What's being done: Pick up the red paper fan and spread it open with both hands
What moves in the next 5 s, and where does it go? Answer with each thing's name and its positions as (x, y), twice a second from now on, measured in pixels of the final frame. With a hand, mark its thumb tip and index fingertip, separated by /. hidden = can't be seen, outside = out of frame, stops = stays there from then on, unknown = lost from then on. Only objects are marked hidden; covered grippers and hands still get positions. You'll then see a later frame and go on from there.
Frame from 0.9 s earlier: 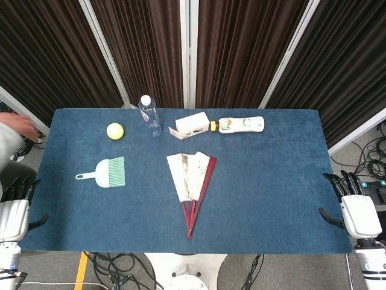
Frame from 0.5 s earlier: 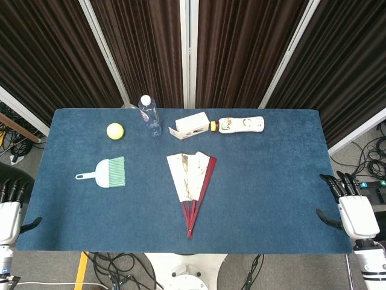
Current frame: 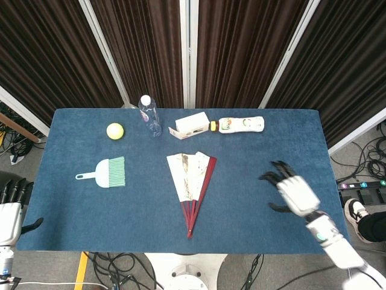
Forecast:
red paper folding fan: (191, 184) (191, 184) (191, 184) (191, 181) (193, 179) (187, 168) (174, 163) (163, 159) (165, 157) (177, 159) (189, 163)
left robot hand: (43, 219)/(33, 182) (42, 217)/(32, 181) (43, 216)/(33, 180) (45, 211)/(36, 176) (74, 196)/(69, 158) (125, 184)/(123, 148) (151, 176)/(149, 147) (161, 170)/(158, 149) (145, 168)/(144, 154) (125, 169)/(124, 159) (121, 172)/(120, 160)
right robot hand: (269, 204)/(259, 178) (222, 200)/(211, 179) (206, 198)/(194, 182) (200, 193)/(191, 182) (200, 183)/(192, 175) (194, 167)/(188, 158) (180, 161)/(173, 152) (169, 158)/(163, 148) (175, 160)/(168, 149) (198, 173)/(189, 162) (220, 186)/(211, 177)

